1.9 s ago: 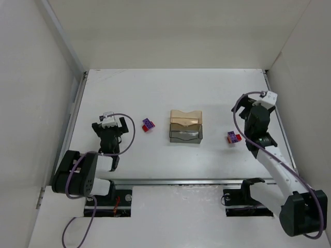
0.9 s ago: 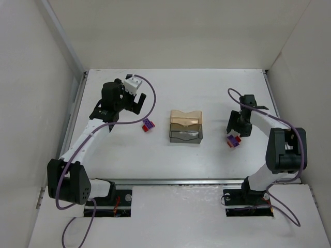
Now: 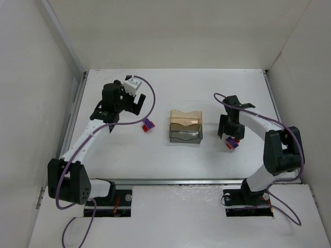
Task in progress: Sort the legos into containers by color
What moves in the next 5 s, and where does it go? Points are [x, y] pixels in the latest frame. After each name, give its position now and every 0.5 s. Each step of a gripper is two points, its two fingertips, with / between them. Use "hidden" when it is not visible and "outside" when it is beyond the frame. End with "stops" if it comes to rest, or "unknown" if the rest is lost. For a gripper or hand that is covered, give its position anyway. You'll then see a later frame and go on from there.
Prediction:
purple lego brick: [232, 143] [228, 147] [202, 116] [179, 102] [182, 107] [189, 124] [189, 134] [186, 134] stops
red lego brick: [233, 144] [231, 149] [201, 115] [176, 100] hidden hidden hidden [176, 109] [177, 114] [180, 120] [179, 119]
robot's left gripper: [125, 93]/[142, 103] [125, 95]/[141, 104] [137, 95]/[150, 109] [165, 90]/[170, 107] [169, 98]/[170, 105] [153, 97]/[156, 102] [156, 97]/[159, 102] [170, 98]/[172, 103] [180, 106]/[182, 111] [177, 103]/[183, 117] [148, 102]/[147, 117]
robot's right gripper: [222, 138]/[235, 140] [225, 144]/[231, 144] [212, 112]/[219, 114] [169, 99]/[172, 98] [169, 96]/[172, 96] [184, 123]/[189, 122] [185, 124]/[191, 123] [181, 123]/[196, 117] [197, 110]/[214, 107] [197, 112]/[213, 109] [189, 118]/[202, 112]

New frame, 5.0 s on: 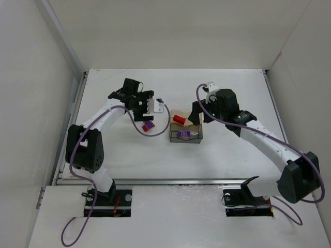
purple lego brick: [148, 123] [148, 124] [149, 120] [151, 100] [167, 87] [169, 88] [169, 89] [163, 88] [163, 93] [181, 115] [180, 127]
red lego brick: [148, 127] [148, 127] [149, 124] [151, 103] [170, 92] [172, 93] [175, 96] [189, 110] hidden [193, 122] [194, 123]
gray translucent container: [186, 134] [186, 134] [186, 134] [186, 134] [186, 134] [186, 134] [186, 134] [186, 134] [186, 134] [186, 134] [179, 131]
robot's left gripper: [148, 102]/[147, 117] [149, 117]/[143, 126] [149, 122]/[147, 126] [152, 104]/[151, 109] [163, 88]/[166, 92] [167, 91]/[170, 95] [166, 91]/[169, 95] [161, 90]/[164, 94] [161, 94]/[164, 98] [176, 113]/[177, 118] [180, 124]/[181, 138]
robot's right gripper: [189, 118]/[202, 112] [184, 118]/[196, 111] [183, 118]/[195, 112] [183, 115]/[195, 109] [172, 92]/[182, 89] [167, 98]/[173, 96] [171, 97]/[173, 96] [188, 116]/[190, 115] [183, 125]/[190, 119] [194, 106]/[208, 102] [207, 108]/[223, 107]

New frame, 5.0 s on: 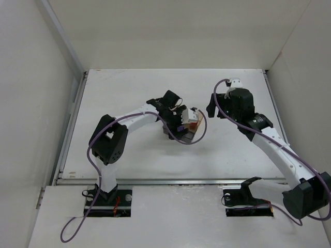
purple lego brick: hidden [174, 127] [174, 126] [175, 126] [176, 127] [177, 127] [181, 129] [177, 126] stops
purple lego brick: [180, 128] [176, 123] [175, 121] [176, 120] [177, 120] [177, 121] [178, 125] [182, 124] stops
red lego brick: [194, 123] [193, 122] [193, 122] [195, 122] [195, 122] [196, 122] [198, 120] [196, 114] [189, 112] stops
amber translucent container: [186, 118] [186, 115] [187, 114] [188, 115] [189, 115] [189, 115] [188, 114] [185, 110] [182, 110] stops
gray translucent container: [179, 131] [177, 127] [177, 125] [179, 125] [179, 126] [180, 125] [183, 127] [183, 124] stops
robot's left gripper: [180, 123]/[181, 139] [171, 99]/[180, 113] [142, 95]/[158, 101] [139, 95]/[155, 101] stops
robot's right gripper: [207, 108]/[223, 106] [219, 100]/[237, 104] [193, 118]/[202, 120] [196, 113]/[201, 115] [194, 109]/[200, 111] [202, 115]/[210, 118] [203, 117]/[203, 117] [200, 108]/[200, 108] [192, 105]/[197, 105] [207, 91]/[214, 92] [202, 118]/[204, 118]

